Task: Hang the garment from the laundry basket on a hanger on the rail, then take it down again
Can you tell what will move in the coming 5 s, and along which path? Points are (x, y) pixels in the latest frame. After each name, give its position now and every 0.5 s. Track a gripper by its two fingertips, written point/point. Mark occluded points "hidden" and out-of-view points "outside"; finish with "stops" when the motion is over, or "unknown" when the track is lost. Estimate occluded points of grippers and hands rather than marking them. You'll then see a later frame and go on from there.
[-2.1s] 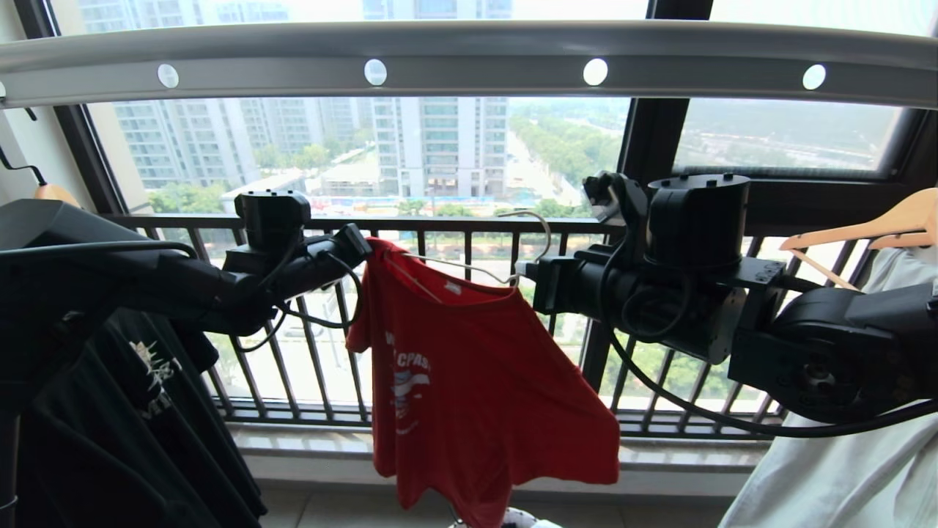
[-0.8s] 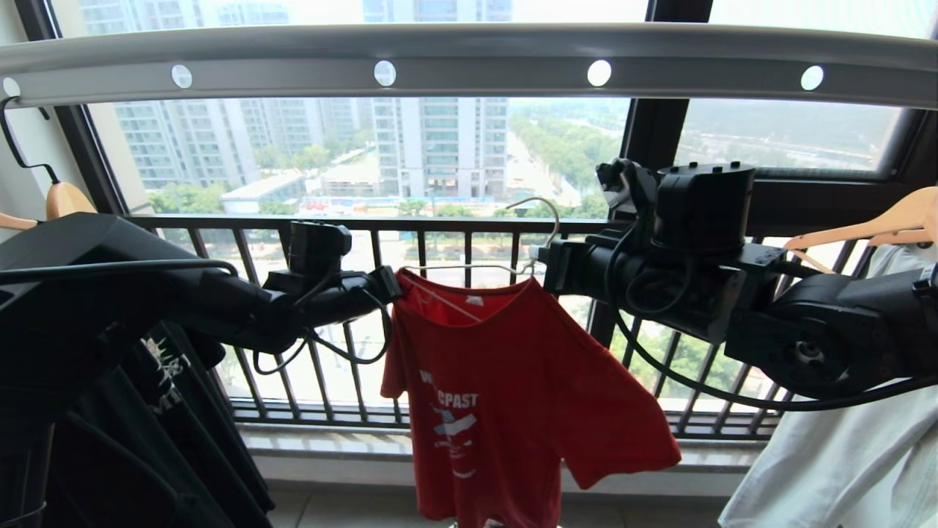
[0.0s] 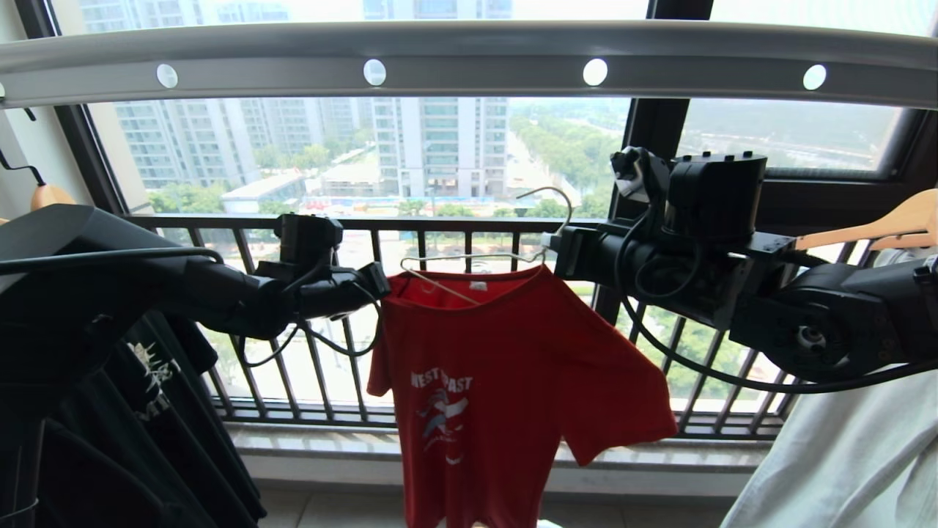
red T-shirt: (501, 393) (490, 383) (525, 403) (501, 396) (501, 395) (498, 394) (487, 393) (480, 393) stops
white wire hanger: (531, 293) (527, 290) (522, 305) (522, 301) (522, 302) (521, 301) (512, 306) (502, 312) (499, 311) (502, 303) (500, 300)
robot's left gripper: (386, 286)/(388, 285) (383, 279)/(385, 278) (407, 293)/(409, 292) (396, 280)/(397, 279) (397, 282)/(399, 281) (388, 271)/(390, 270) (386, 272)/(387, 271) (383, 266)/(385, 265) (380, 268)/(382, 267) (374, 269)/(376, 268) (369, 261)/(370, 260)
robot's right gripper: (548, 243)/(550, 243) (548, 242)/(551, 242) (539, 253)/(541, 254) (540, 252)/(542, 252) (540, 253)/(542, 253) (539, 254)/(541, 254) (533, 262)/(535, 262) (526, 270)/(528, 270) (525, 271)/(527, 271) (530, 262)/(533, 262) (531, 264)/(533, 264)

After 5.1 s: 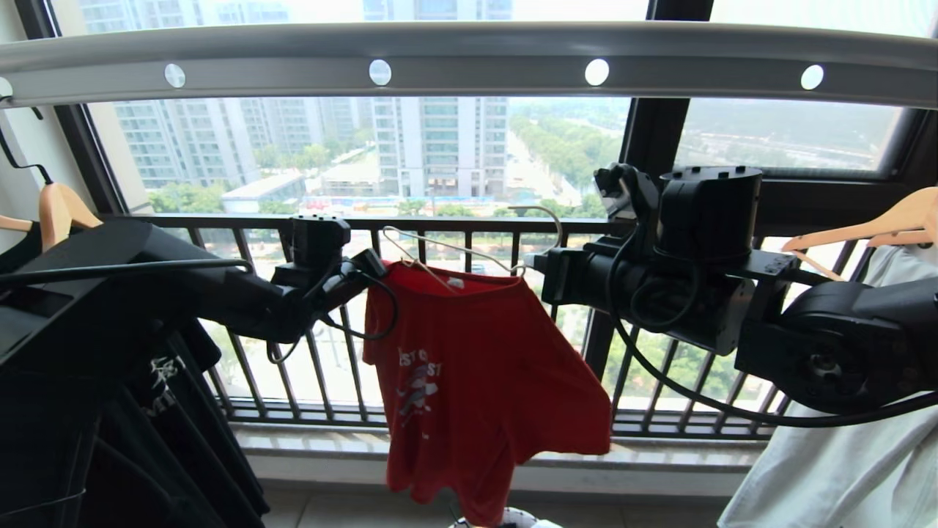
red T-shirt: (475, 387) (492, 400) (509, 413) (524, 425) (530, 431) (536, 437) (513, 462) (486, 484) (492, 490) (480, 498) (473, 504)
white wire hanger: (500, 299) (508, 302) (516, 305) (522, 308) (522, 308) (521, 302) (520, 298) (522, 299) (526, 300) (534, 297) (539, 294)
robot's left gripper: (371, 266)/(373, 265) (401, 288)/(402, 287) (424, 311)/(426, 311) (439, 334)/(441, 334) (457, 344)/(460, 344) (474, 354)/(477, 354) (488, 361)/(491, 361) (495, 368)/(497, 368) (494, 374)/(496, 374) (481, 390)/(483, 391) (476, 398)/(478, 399)
robot's right gripper: (531, 262)/(533, 262) (528, 266)/(530, 266) (529, 266)/(531, 266) (532, 264)/(534, 264) (531, 265)/(533, 265) (530, 257)/(532, 257) (534, 250)/(536, 251) (535, 248)/(537, 248) (536, 250)/(538, 250) (544, 245)/(546, 245) (547, 243)/(549, 243)

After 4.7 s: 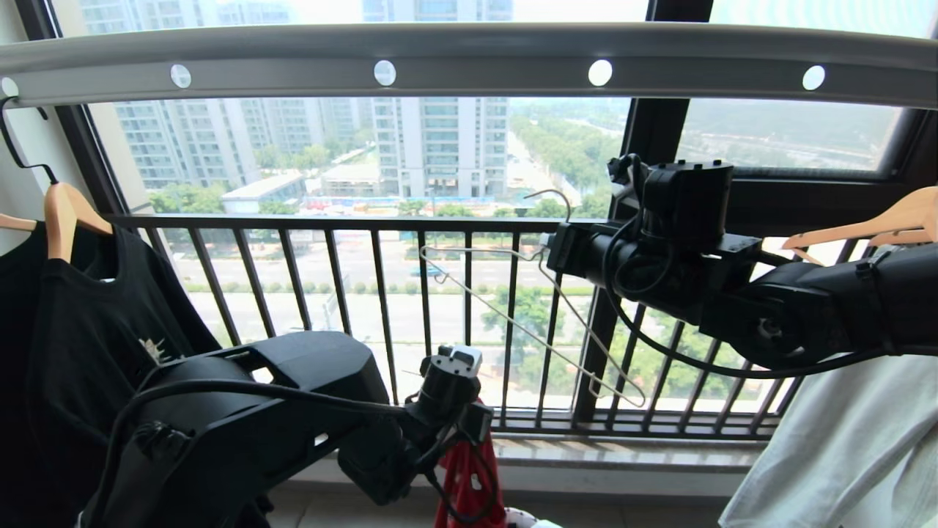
red T-shirt: (472, 502) (474, 504) (484, 496) (481, 500) (480, 506) (489, 516) (495, 524) stops
white wire hanger: (536, 295) (539, 293) (539, 293) (540, 293) (542, 291) (548, 287) (555, 296) (572, 336) (626, 352) (712, 345) (785, 297)
robot's left gripper: (475, 393)/(477, 394) (476, 401)/(478, 401) (461, 398)/(491, 411) (447, 413)/(489, 439) (434, 412)/(481, 441) (441, 404)/(488, 435) (419, 439)/(446, 460) (419, 409)/(421, 411) (425, 405)/(427, 407) (425, 382)/(428, 383) (430, 356)/(433, 357)
robot's right gripper: (545, 244)/(547, 244) (548, 242)/(550, 242) (548, 241)/(551, 241) (549, 240)/(552, 240) (551, 239)/(553, 239) (561, 225)/(564, 226) (559, 240)/(561, 240) (568, 284)/(570, 284) (621, 294)/(623, 294) (705, 276)/(708, 277) (807, 226)/(811, 227)

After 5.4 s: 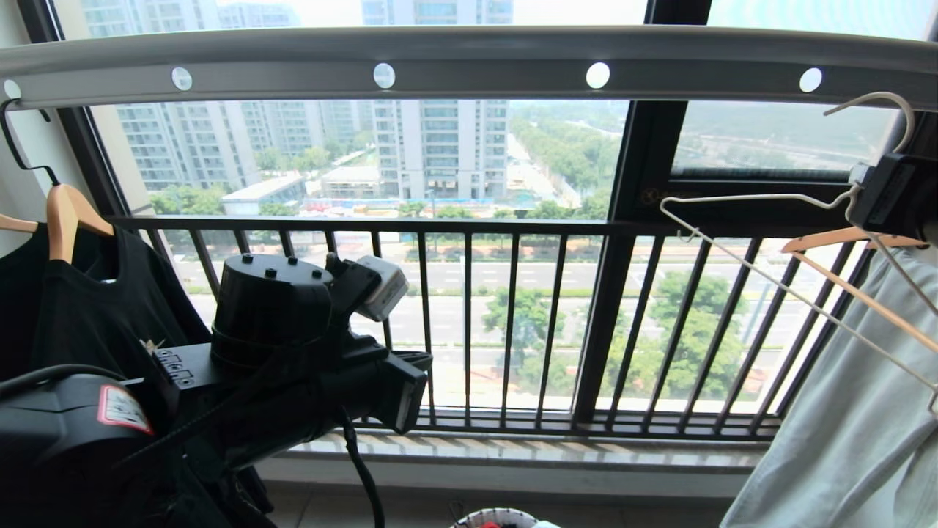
white wire hanger: (843, 257) (845, 223) (831, 219) (813, 228) (800, 233) (794, 236) (790, 242) (778, 252) (787, 248) (784, 247) (779, 247)
robot's left gripper: (429, 353)/(431, 354) (428, 353)/(430, 354) (427, 354)/(430, 355) (427, 353)/(429, 354) (426, 350)/(428, 351) (426, 350)/(428, 351) (426, 349)/(429, 350) (426, 350)/(428, 351) (426, 351)/(428, 352) (435, 370)/(437, 372) (430, 379)/(433, 380)
robot's right gripper: (867, 180)/(872, 181) (866, 145)/(870, 145) (845, 139)/(849, 139) (816, 148)/(820, 148) (796, 152)/(799, 152) (788, 161)/(792, 161) (786, 165)/(790, 165) (764, 170)/(820, 171) (788, 185)/(887, 188) (929, 218)/outside outside

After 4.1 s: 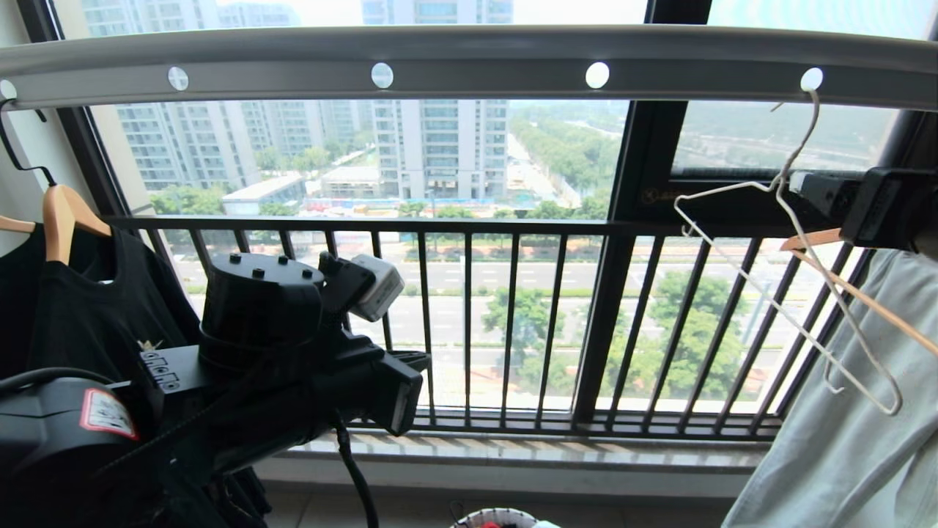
white wire hanger: (788, 248) (783, 247) (779, 247) (773, 246) (761, 242) (748, 238) (749, 239) (736, 238) stops
robot's left gripper: (426, 352)/(428, 354) (435, 371)/(438, 373) (427, 382)/(430, 384) (333, 419)/(336, 421) (57, 399)/(61, 399) outside outside outside outside stops
robot's right gripper: (800, 186)/(904, 189) outside outside outside outside outside outside outside outside outside outside

